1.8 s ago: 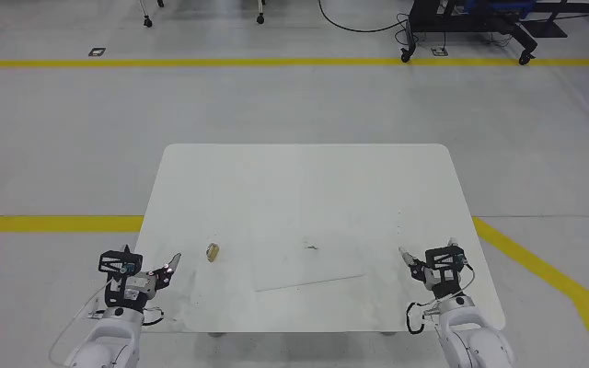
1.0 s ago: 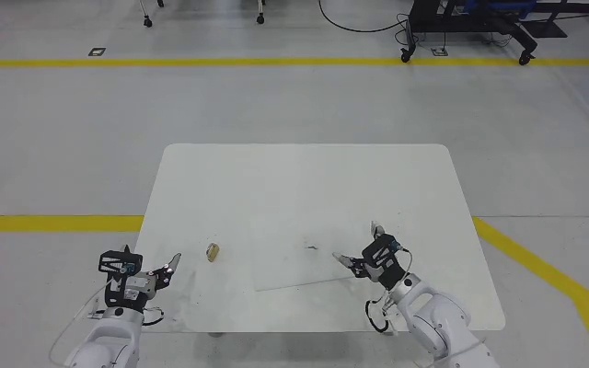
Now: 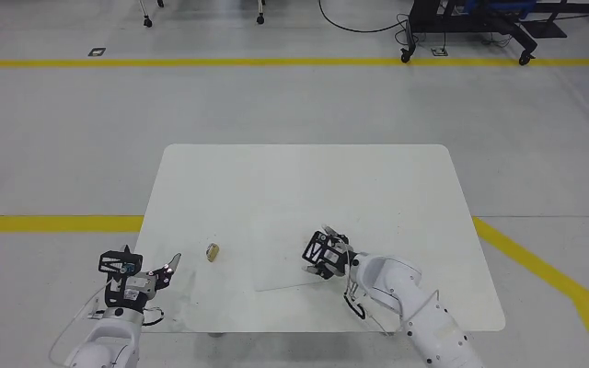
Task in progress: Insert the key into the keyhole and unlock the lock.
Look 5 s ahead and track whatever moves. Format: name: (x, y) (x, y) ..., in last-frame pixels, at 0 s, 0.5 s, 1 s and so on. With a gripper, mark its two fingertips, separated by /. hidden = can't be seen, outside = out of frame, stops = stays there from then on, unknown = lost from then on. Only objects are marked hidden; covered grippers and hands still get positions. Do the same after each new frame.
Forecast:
white sheet of paper: (305, 247) (305, 245) (305, 243) (307, 238) (310, 232) (311, 231) (311, 237) (310, 240) (307, 246) (305, 251) (305, 251)
robot's left gripper: (123, 248)/(183, 256) (123, 248)/(183, 256) (123, 248)/(183, 256) (123, 248)/(183, 256) (123, 248)/(183, 256) (123, 248)/(183, 256) (123, 248)/(183, 256) (202, 232)/(250, 268) (251, 226)/(287, 267) (247, 223)/(288, 263) (252, 226)/(294, 266)
robot's right gripper: (303, 272)/(328, 227) (301, 260)/(311, 237) (308, 244)/(308, 243) (310, 231)/(310, 231) (321, 226)/(322, 226) (322, 224)/(323, 224) (318, 234)/(318, 233) (314, 236)/(314, 236) (314, 237)/(314, 237) (323, 221)/(323, 220) (321, 222)/(321, 222)

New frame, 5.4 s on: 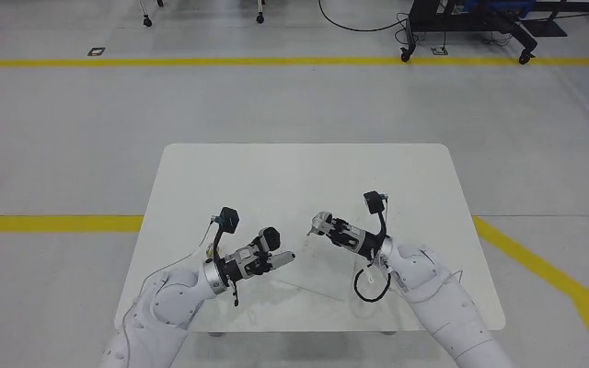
small metal key: (312, 230) (313, 232) (312, 236) (310, 238) (306, 242) (303, 253) (305, 262) (306, 262) (310, 254) (323, 238) (339, 220)
robot's left gripper: (277, 233)/(292, 258) (295, 235)/(308, 255) (306, 238)/(312, 244) (309, 240)/(310, 241) (302, 238)/(302, 238) (302, 261)/(302, 262) (303, 262)/(303, 262) (302, 262)/(302, 262) (290, 248)/(304, 272) (229, 211)/(255, 240) (196, 215)/(240, 246)
robot's right gripper: (312, 221)/(312, 221) (311, 223)/(311, 223) (309, 227)/(309, 227) (308, 229)/(308, 229) (314, 229)/(314, 224) (309, 250)/(309, 245) (306, 262)/(306, 256) (306, 265)/(306, 264) (309, 261)/(309, 261) (339, 225)/(339, 225) (340, 224)/(340, 224)

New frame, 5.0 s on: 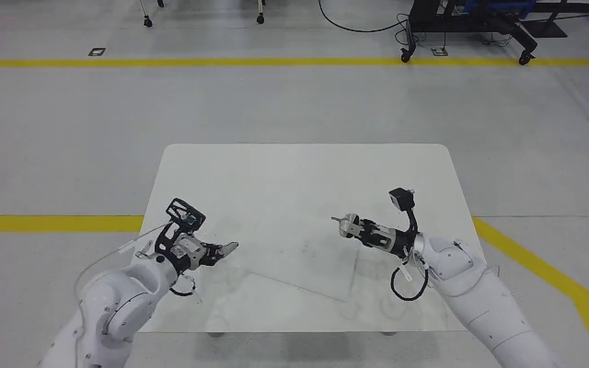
brass padlock: hidden (213, 252) (213, 252) (213, 251) (213, 249) (214, 249) (216, 252) (224, 238) (234, 221) (259, 210) (273, 205)
robot's left gripper: (196, 215)/(240, 246) (187, 230)/(226, 258) (204, 243)/(223, 259) (212, 251)/(212, 251) (212, 246)/(212, 246) (204, 238)/(220, 248) (216, 245)/(216, 245) (217, 229)/(218, 229) (230, 213)/(230, 214) (240, 208)/(240, 208) (267, 197)/(268, 197)

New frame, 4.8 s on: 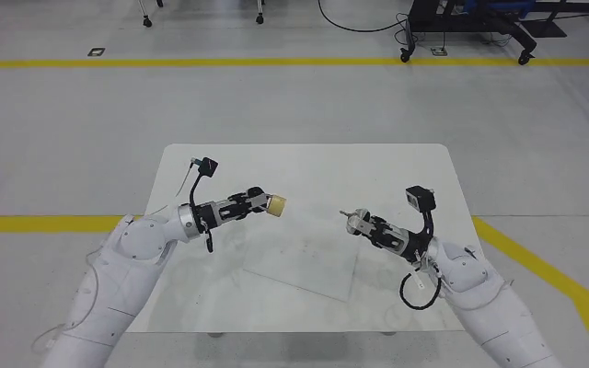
small metal key: (347, 214) (325, 222) (285, 243) (278, 237) (279, 230) (284, 228) (302, 230) (306, 221) (310, 206) (313, 192) (318, 181)
brass padlock: (273, 204) (272, 207) (287, 202) (286, 208) (288, 208) (289, 207) (282, 205) (281, 199) (286, 202) (291, 206) (292, 207)
robot's left gripper: (268, 196)/(268, 196) (266, 199)/(266, 199) (281, 194)/(280, 194) (281, 200)/(281, 200) (281, 202)/(281, 202) (282, 205)/(282, 205) (274, 200)/(274, 201) (274, 195)/(274, 195) (284, 201)/(284, 202) (288, 204)/(288, 205) (284, 202)/(284, 202)
robot's right gripper: (348, 219)/(348, 219) (326, 226)/(326, 226) (288, 248)/(288, 247) (280, 242)/(280, 241) (282, 234)/(282, 233) (283, 234)/(283, 234) (304, 235)/(304, 235) (315, 218)/(315, 218) (320, 194)/(319, 194) (312, 192)/(312, 192) (318, 186)/(318, 186)

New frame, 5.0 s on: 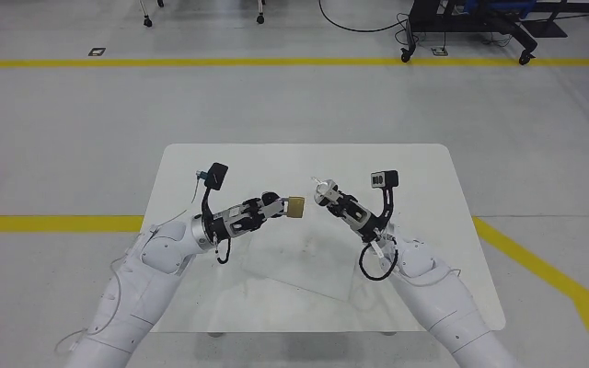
small metal key: (318, 181) (304, 186) (302, 186) (291, 192) (284, 196) (292, 190) (293, 193) (293, 199) (284, 208) stops
brass padlock: (292, 207) (293, 207) (293, 208) (284, 207) (274, 204) (264, 193) (263, 192) (266, 196) (270, 199) (267, 196) (254, 192)
robot's left gripper: (284, 202)/(284, 202) (285, 202)/(285, 202) (286, 203)/(286, 203) (286, 199)/(286, 199) (285, 198)/(285, 198) (281, 185)/(281, 185) (279, 185)/(279, 185) (277, 188)/(277, 188) (281, 193)/(282, 193) (279, 190)/(279, 190) (261, 180)/(261, 180)
robot's right gripper: (318, 186)/(318, 186) (305, 190)/(305, 190) (303, 190)/(303, 190) (293, 194)/(293, 195) (284, 201)/(284, 201) (292, 198)/(292, 198) (295, 191)/(295, 191) (300, 203)/(301, 203) (277, 216)/(277, 215) (281, 212)/(281, 212) (288, 214)/(288, 213)

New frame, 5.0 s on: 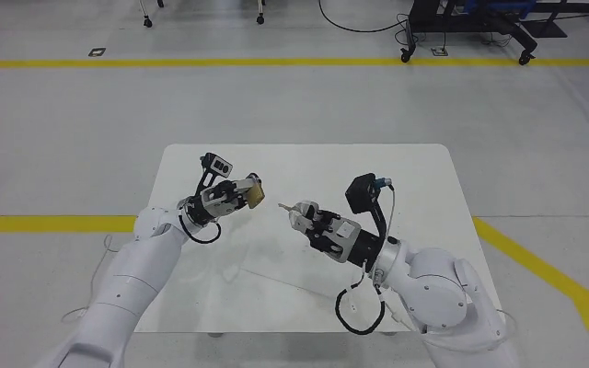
small metal key: (286, 208) (294, 203) (313, 191) (314, 190) (306, 199) (312, 198) (315, 199) stops
brass padlock: (254, 192) (260, 184) (280, 171) (295, 171) (298, 174) (304, 181) (308, 186) (310, 189) (312, 190) stops
robot's left gripper: (261, 180)/(261, 180) (261, 180)/(261, 179) (295, 162)/(295, 161) (306, 164)/(306, 163) (308, 166)/(308, 165) (312, 174)/(312, 174) (315, 179)/(315, 179) (317, 181)/(317, 181) stops
robot's right gripper: (288, 214)/(288, 213) (287, 213)/(287, 212) (326, 190)/(327, 190) (304, 207)/(304, 207) (309, 200)/(309, 200) (313, 204)/(313, 204) (314, 200)/(314, 200) (317, 199)/(317, 200) (319, 199)/(320, 199) (318, 199)/(318, 200) (315, 203)/(315, 203)

